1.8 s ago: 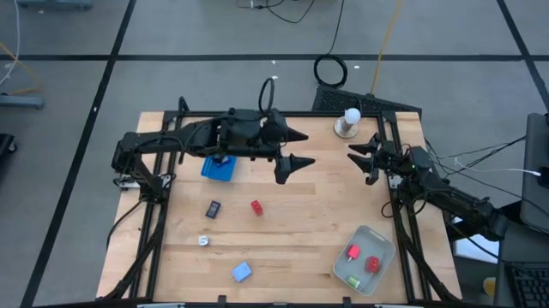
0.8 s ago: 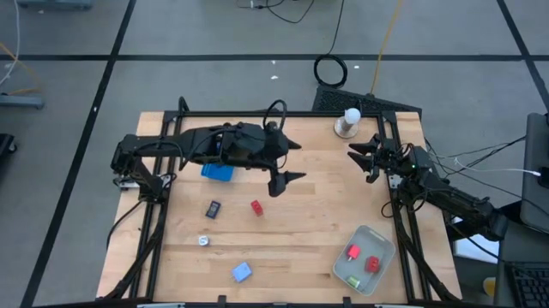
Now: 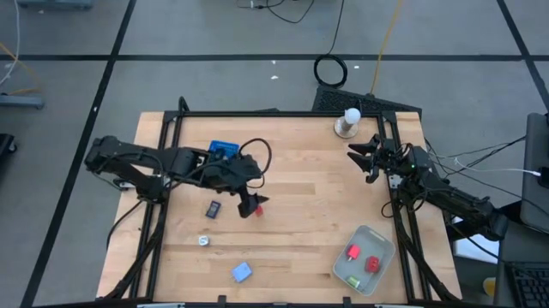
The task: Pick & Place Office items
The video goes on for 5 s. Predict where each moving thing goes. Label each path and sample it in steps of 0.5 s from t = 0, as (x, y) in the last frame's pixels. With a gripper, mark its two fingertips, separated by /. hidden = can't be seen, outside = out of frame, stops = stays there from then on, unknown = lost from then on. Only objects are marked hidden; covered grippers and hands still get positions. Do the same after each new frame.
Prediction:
red box-shaped charger: (256, 208) (256, 208) (256, 208) (256, 208) (256, 208) (256, 208) (256, 208) (256, 208) (256, 208) (258, 207) (272, 211)
robot's left gripper: (261, 177)/(268, 198) (252, 184)/(263, 201) (244, 193)/(256, 209) (243, 193)/(255, 209) (238, 190)/(250, 205) (248, 202)/(258, 219) (248, 202)/(258, 219) (249, 199)/(260, 214) (254, 202)/(264, 217) (256, 205)/(263, 213) (272, 210)/(276, 220)

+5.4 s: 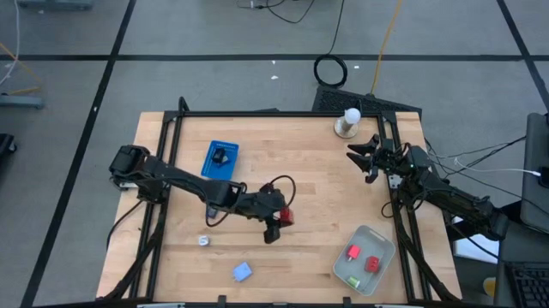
red box-shaped charger: (285, 216) (306, 221) (341, 246) (344, 251) (347, 256) (350, 256) (354, 256) (357, 256) (358, 257) (354, 259) (352, 259)
robot's left gripper: (289, 210)/(291, 222) (312, 217)/(311, 231) (348, 241)/(343, 257) (353, 254)/(348, 268) (354, 253)/(350, 267) (365, 254)/(361, 268) (370, 248)/(367, 263) (363, 253)/(359, 267) (367, 253)/(363, 267) (361, 258)/(358, 271) (359, 257)/(355, 270)

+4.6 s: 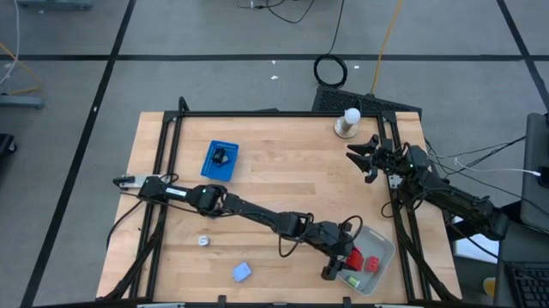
robot's left gripper: (361, 258)/(357, 271) (359, 257)/(355, 270) (360, 254)/(355, 271) (362, 249)/(358, 268) (363, 238)/(359, 258) (354, 227)/(351, 247) (350, 229)/(345, 247) (307, 218)/(304, 235) (262, 205)/(265, 217) (233, 205)/(237, 217) (220, 211)/(227, 224)

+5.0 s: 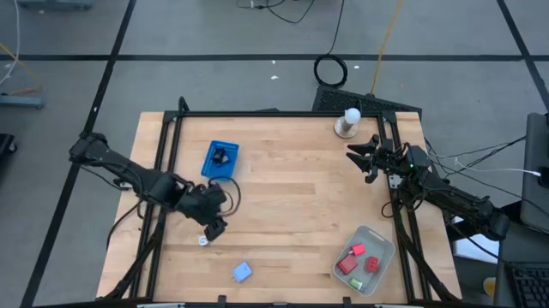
robot's left gripper: (220, 211)/(227, 224) (227, 232)/(236, 246) (234, 254)/(243, 268) (229, 255)/(237, 270) (230, 257)/(237, 273) (234, 270)/(240, 287) (235, 265)/(242, 281) (231, 261)/(244, 282) (232, 263)/(244, 283) (234, 261)/(243, 278) (236, 262)/(240, 275)

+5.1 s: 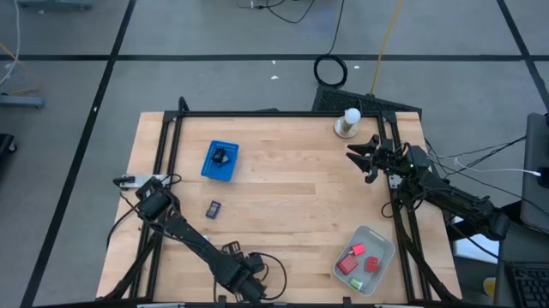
light blue charger: hidden hidden hidden hidden hidden (292, 195) (289, 198) (289, 186) (299, 180) (307, 183) (309, 184)
robot's left gripper: (236, 262)/(240, 274) (244, 253)/(246, 267) (258, 229)/(261, 242) (279, 216)/(283, 228) (283, 199)/(288, 210) (288, 194)/(293, 203) (286, 200)/(289, 205) (284, 190)/(286, 192) (298, 188)/(299, 187) (306, 190)/(306, 188) (309, 190)/(309, 188)
robot's right gripper: (346, 155)/(347, 148) (346, 155)/(347, 148) (346, 155)/(347, 148) (346, 154)/(347, 148) (350, 145)/(351, 140) (352, 154)/(352, 146) (338, 155)/(338, 142) (333, 159)/(330, 142) (332, 166)/(328, 149) (330, 174)/(325, 158) (326, 183)/(319, 166)

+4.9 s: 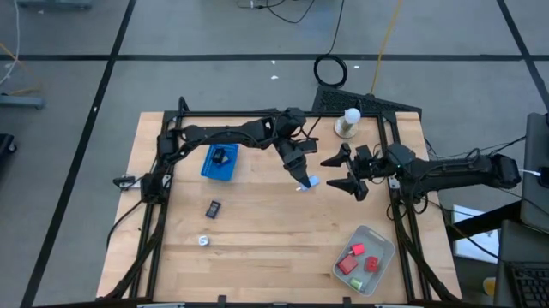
light blue charger: (309, 182) (310, 190) (310, 191) (310, 195) (311, 198) (317, 197) (332, 208) (351, 226) (356, 234) (360, 236) (364, 236)
robot's left gripper: (308, 189)/(308, 188) (309, 196)/(309, 195) (309, 197)/(309, 196) (309, 201)/(308, 199) (310, 203)/(309, 201) (324, 196)/(322, 193) (325, 193)/(321, 189) (322, 181)/(318, 176) (323, 175)/(318, 170) stops
robot's right gripper: (327, 180)/(321, 163) (323, 190)/(315, 173) (316, 203)/(307, 184) (314, 210)/(305, 191) (312, 203)/(309, 195) (318, 201)/(315, 194) (332, 200)/(328, 194) (355, 227)/(348, 222) (359, 237)/(352, 233) (364, 238)/(358, 234) (367, 241)/(361, 237)

